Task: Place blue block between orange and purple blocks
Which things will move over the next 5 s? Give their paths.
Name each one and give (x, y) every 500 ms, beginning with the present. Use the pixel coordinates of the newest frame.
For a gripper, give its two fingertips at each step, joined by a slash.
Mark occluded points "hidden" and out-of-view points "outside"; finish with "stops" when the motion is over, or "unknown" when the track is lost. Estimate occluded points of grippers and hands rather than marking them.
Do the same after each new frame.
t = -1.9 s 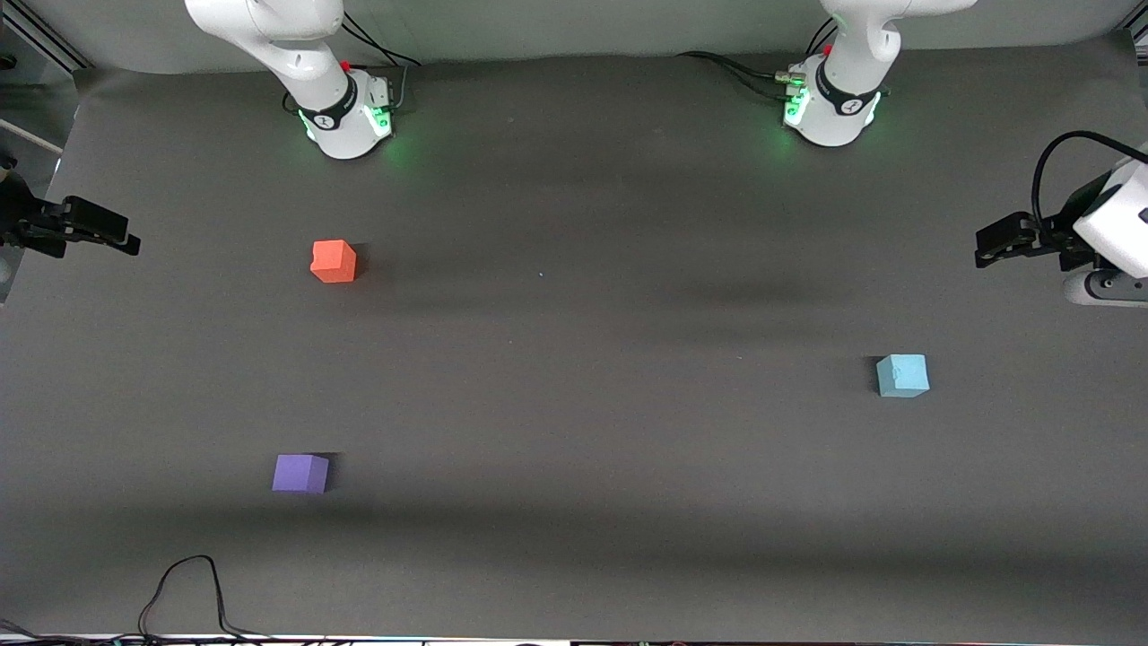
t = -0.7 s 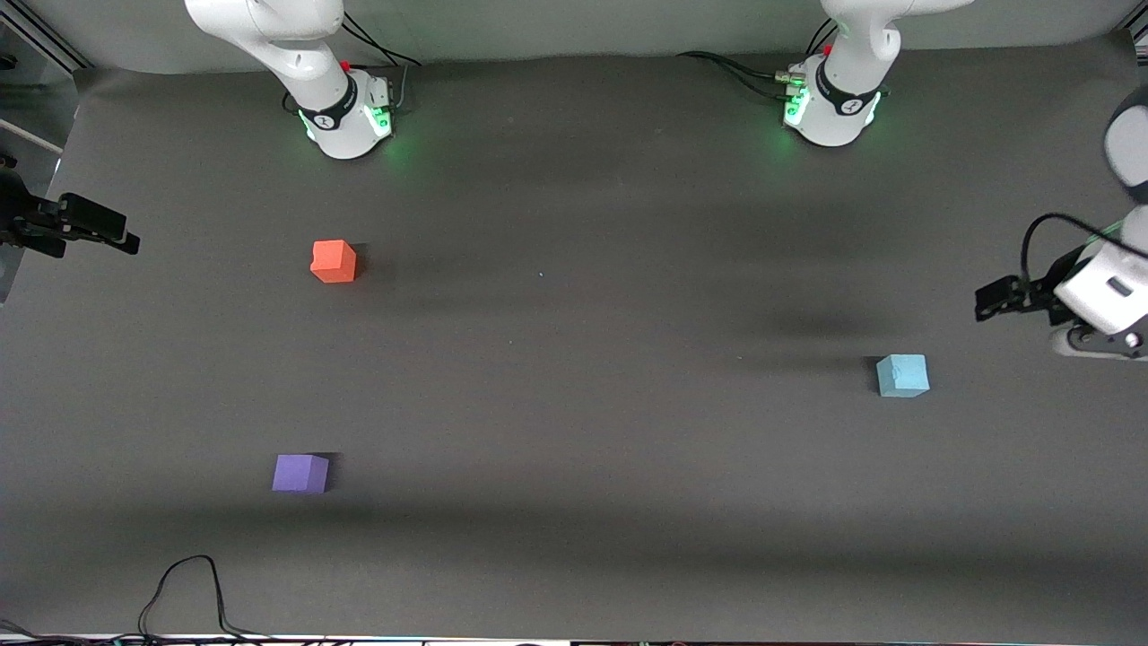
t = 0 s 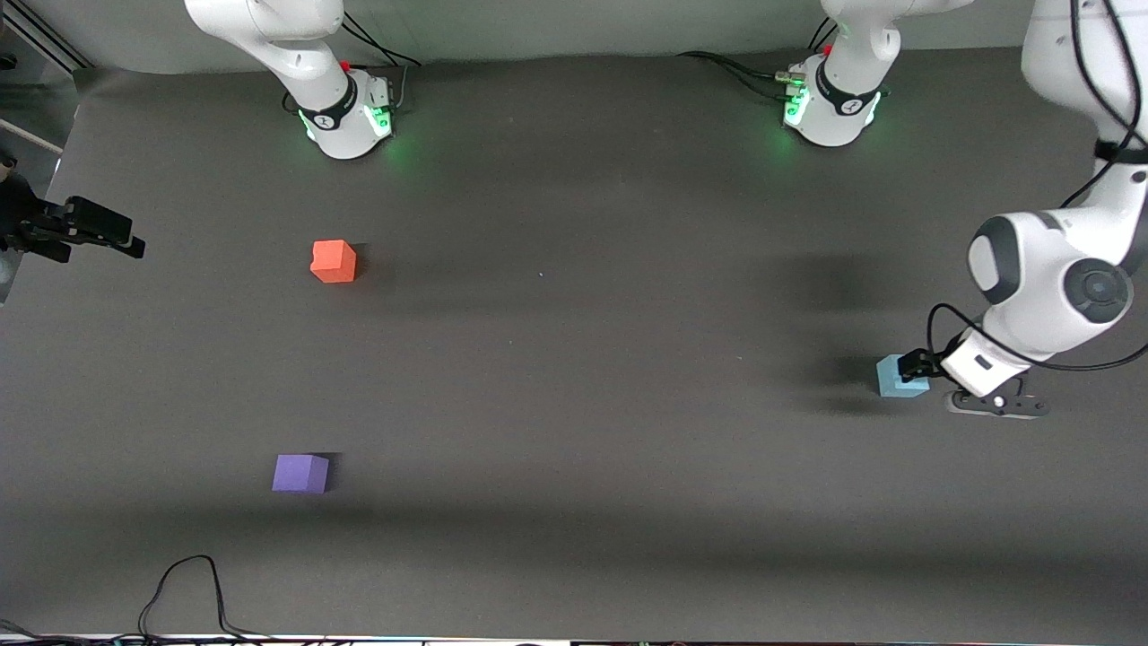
light blue block: (902, 375) (905, 375) (909, 375) (913, 375) (928, 347) (787, 330) hidden hidden hidden hidden (533, 312)
robot's left gripper: (906, 378)/(959, 382) (883, 383)/(933, 387) (888, 383)/(923, 385) (898, 382)/(927, 383) (955, 354)/(990, 354) (744, 339)/(779, 332) (536, 307)/(567, 302) (508, 306)/(534, 305) (518, 321)/(544, 321) (509, 320)/(554, 319) (561, 353)/(616, 341)
robot's right gripper: (71, 255)/(140, 251) (72, 261)/(141, 257) (69, 261)/(137, 257) (72, 263)/(140, 260) (75, 264)/(143, 260) (77, 266)/(145, 261) (81, 266)/(149, 262) (84, 267)/(150, 262) (90, 268)/(155, 263) stops

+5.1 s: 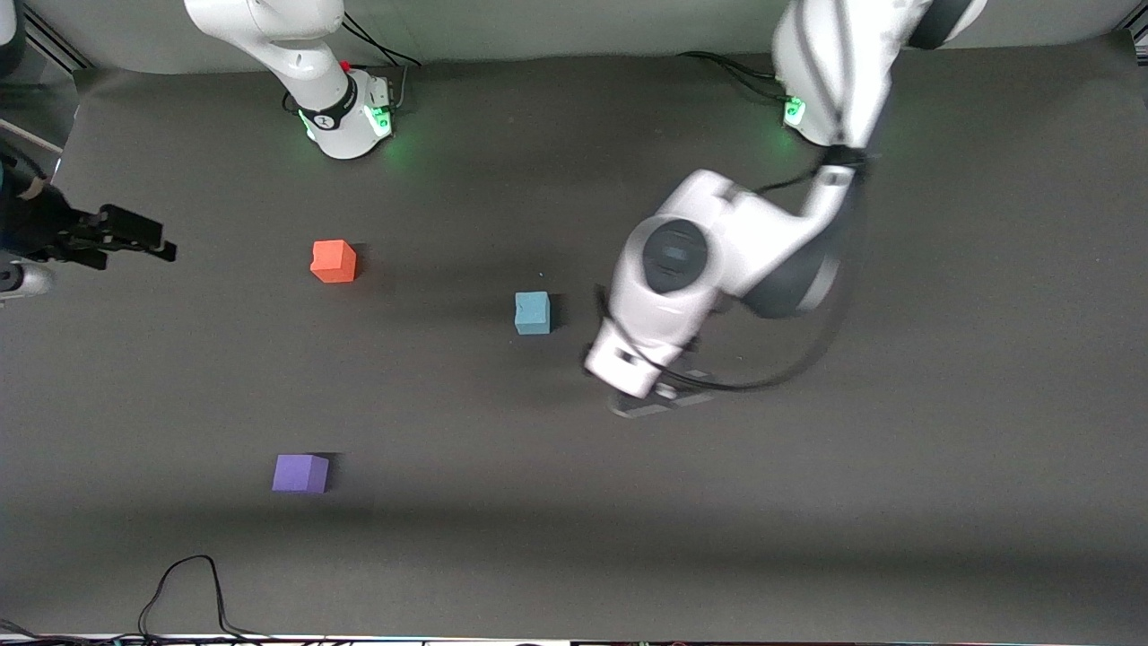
light blue block: (533, 312) (533, 312) (533, 312) (533, 312) (533, 312) (533, 312) (509, 296) (472, 272) (432, 250) (352, 266) (271, 281)
robot's left gripper: (604, 371)/(662, 358) (814, 360)/(876, 354) (971, 311)/(1037, 316) (1000, 251)/(1076, 258) (982, 253)/(1059, 261) (987, 258)/(1064, 265) (977, 263)/(1053, 267) stops
robot's right gripper: (109, 262)/(172, 255) (308, 200)/(376, 193) (438, 179)/(504, 175) (483, 260)/(539, 256) (502, 301)/(549, 295) (506, 313)/(551, 306) (515, 322)/(541, 318) (494, 313)/(523, 311) (410, 247)/(446, 243) (296, 288)/(331, 280) (196, 301)/(231, 293)

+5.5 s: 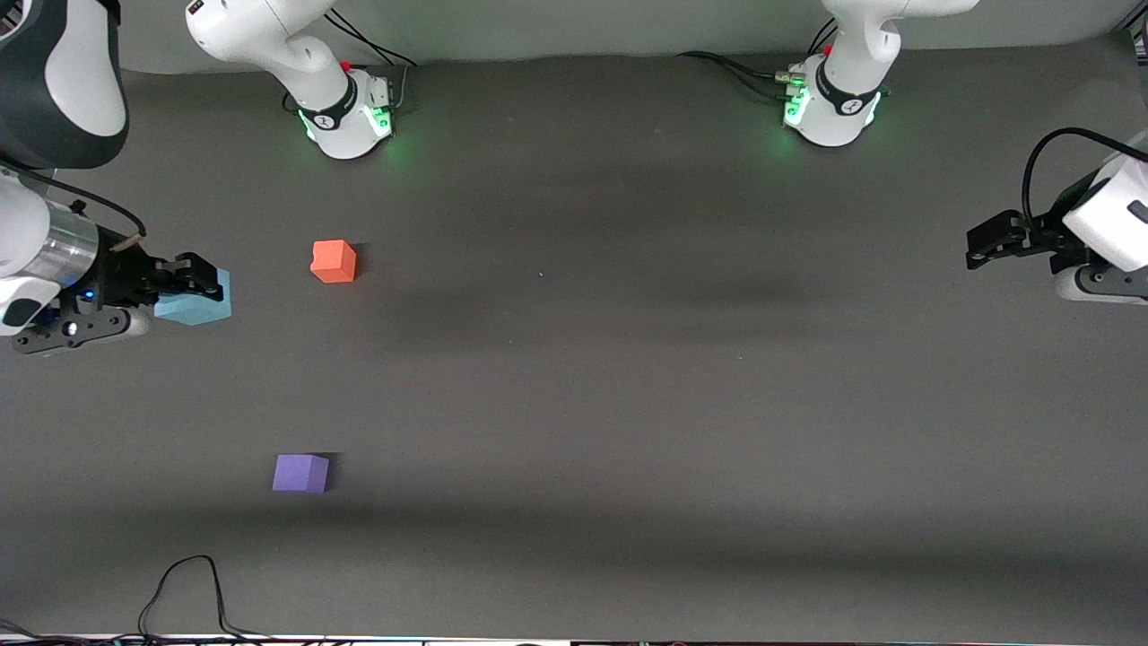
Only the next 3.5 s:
light blue block: (194, 296) (197, 294) (217, 304) (261, 333) (304, 361) (312, 366) stops
robot's right gripper: (184, 302)/(219, 294) (178, 302)/(211, 293) (213, 310)/(244, 302) (276, 354)/(302, 349) (302, 368)/(326, 365) (296, 371)/(328, 369) (253, 350)/(300, 344) (159, 267)/(219, 253)

